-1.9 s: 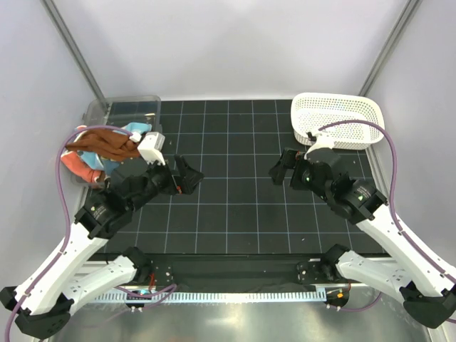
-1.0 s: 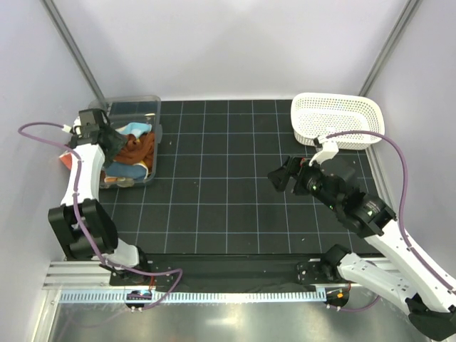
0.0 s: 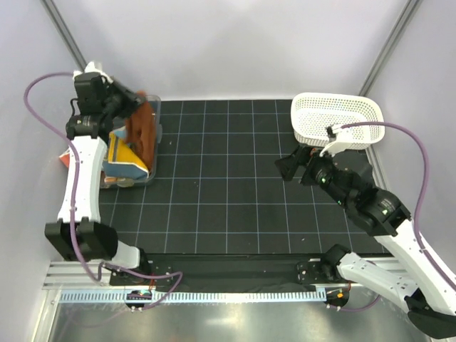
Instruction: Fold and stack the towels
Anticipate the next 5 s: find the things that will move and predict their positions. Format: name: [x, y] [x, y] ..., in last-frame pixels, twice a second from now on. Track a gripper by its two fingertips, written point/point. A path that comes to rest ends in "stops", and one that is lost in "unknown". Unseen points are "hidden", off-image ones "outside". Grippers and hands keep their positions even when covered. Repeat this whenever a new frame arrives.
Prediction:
brown towel: [142, 130] [212, 177] [242, 197] [242, 197] [242, 197] [242, 197] [242, 197] [242, 197] [246, 175] [254, 127] [257, 142]
robot's left gripper: [144, 99]/[144, 99] [219, 210]/[222, 210] [201, 180]/[219, 175] [208, 158]/[222, 156] [210, 159]/[222, 158] [215, 157]/[224, 157] [217, 159]/[222, 159] [220, 160]/[223, 160] [223, 160]/[223, 160] [209, 101]/[209, 101] [198, 116]/[198, 116]
robot's right gripper: [277, 161]/[301, 162] [283, 176]/[308, 179] [271, 177]/[283, 180] [281, 179]/[288, 183] [280, 185]/[286, 189] [279, 183]/[284, 187] [279, 182]/[284, 186] [279, 181]/[283, 185] [282, 180]/[282, 180] [301, 113]/[301, 113] [313, 128]/[313, 128]

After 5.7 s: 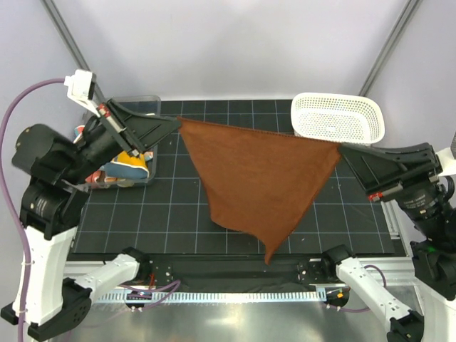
brown towel: [259, 178] [245, 167] [238, 157] [238, 150] [239, 145] [239, 148] [239, 148] [239, 151] [240, 154] stops
robot's left gripper: [180, 117]/[180, 117] [191, 91]/[191, 91] [195, 76]/[195, 76] [201, 76]/[201, 76] [201, 122]/[201, 122] [203, 133]/[203, 133] [205, 146]/[205, 146] [204, 152]/[204, 152] [203, 153]/[203, 153] [206, 165]/[206, 165] [207, 152]/[207, 152]
robot's right gripper: [339, 139]/[339, 139] [300, 93]/[300, 93] [275, 71]/[275, 71] [266, 75]/[266, 75] [271, 116]/[271, 116] [276, 132]/[276, 132] [277, 151]/[277, 151] [275, 158]/[276, 158] [275, 158]/[275, 158] [276, 169]/[276, 169] [278, 155]/[278, 155]

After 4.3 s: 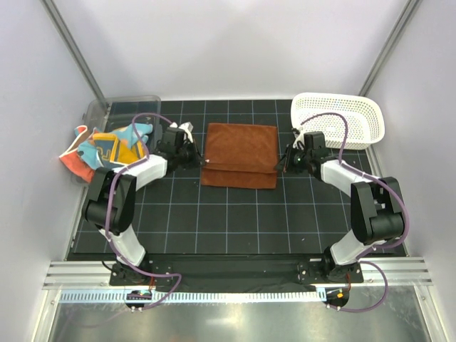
brown towel: [240, 156] [240, 156] [240, 159] [240, 161] [240, 161] [240, 161] [240, 161] [240, 161] [240, 161] [240, 162] [237, 170]
robot's left gripper: [205, 163]/[205, 163] [207, 155]/[207, 155] [204, 167]/[204, 167] [203, 175]/[209, 173] [197, 177]/[208, 174] [201, 182]/[208, 179] [201, 183]/[209, 179] [204, 182]/[210, 180] [208, 180]/[208, 180] [202, 186]/[202, 186] [202, 191]/[202, 191]
robot's right gripper: [276, 168]/[276, 168] [276, 154]/[276, 154] [277, 172]/[277, 172] [274, 182]/[279, 183] [278, 189]/[284, 192] [279, 184]/[285, 189] [277, 179]/[283, 184] [274, 182]/[278, 186] [275, 182]/[275, 182] [274, 185]/[274, 185] [274, 190]/[274, 190]

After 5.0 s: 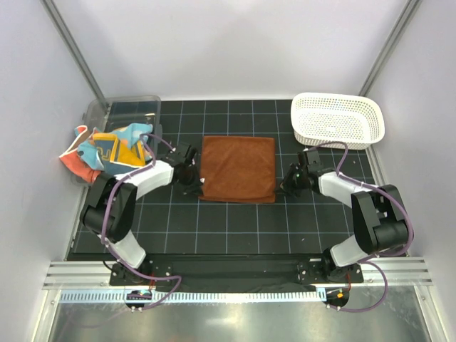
brown towel: [237, 170] [237, 171] [236, 176] [235, 179] [235, 183] [234, 188] stops
robot's left gripper: [202, 193]/[202, 193] [199, 192]/[199, 192] [197, 203]/[197, 203] [196, 206]/[196, 206] [195, 193]/[195, 193] [192, 215]/[192, 215] [183, 206]/[195, 202] [196, 209]/[206, 205] [196, 209]/[205, 204] [195, 195]/[208, 191] [193, 146]/[206, 144]
robot's right gripper: [274, 191]/[274, 191] [275, 196]/[275, 196] [273, 202]/[273, 202] [274, 205]/[274, 205] [276, 192]/[276, 192] [273, 217]/[273, 217] [274, 208]/[277, 210] [263, 217]/[265, 218] [267, 222]/[269, 223] [267, 218]/[273, 221] [264, 158]/[277, 161]

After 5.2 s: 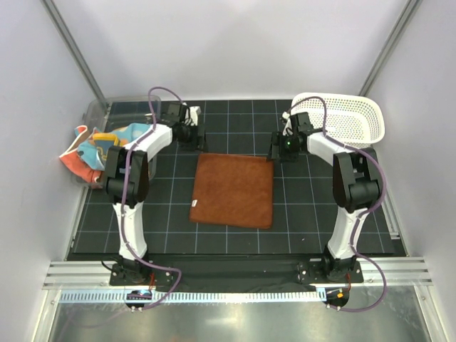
robot's left gripper: [196, 150]/[208, 150] [198, 151]/[207, 153] [198, 151]/[203, 152] [198, 153]/[205, 154] [202, 153]/[202, 153] [203, 152]/[203, 152] [198, 150]/[205, 151] [200, 154]/[204, 154] [205, 152]/[205, 152] [202, 150]/[202, 150] [197, 163]/[197, 163]
robot's right gripper: [267, 160]/[279, 162] [267, 161]/[273, 162] [269, 161]/[270, 161] [266, 159]/[273, 159] [268, 159]/[270, 159] [270, 158]/[270, 158] [270, 156]/[271, 156] [270, 156]/[270, 156] [271, 155]/[271, 155] [274, 155]/[274, 155] [277, 171]/[277, 171]

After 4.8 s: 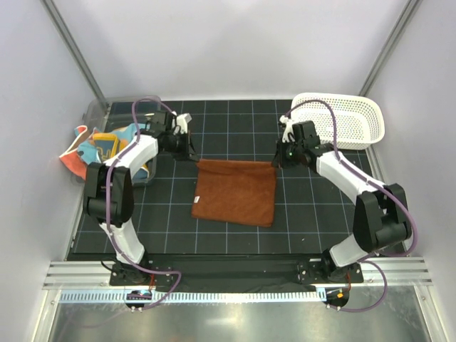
brown towel: [234, 192] [234, 197] [234, 202] [234, 203] [234, 204] [234, 204] [234, 204] [234, 205] [233, 205] [236, 199] [242, 190]
robot's left gripper: [198, 160]/[198, 160] [196, 173]/[196, 173] [193, 184]/[193, 184] [191, 190]/[191, 190] [192, 200]/[193, 200] [187, 191]/[196, 190] [192, 211]/[200, 210] [198, 194]/[208, 191] [196, 196]/[205, 193] [194, 195]/[203, 191] [182, 175]/[192, 170]
robot's right gripper: [273, 165]/[273, 165] [280, 184]/[280, 184] [275, 202]/[275, 202] [275, 204]/[275, 204] [276, 212]/[277, 212] [270, 208]/[276, 210] [268, 219]/[273, 222] [268, 202]/[282, 208] [261, 208]/[274, 212] [267, 211]/[267, 211] [264, 179]/[265, 179]

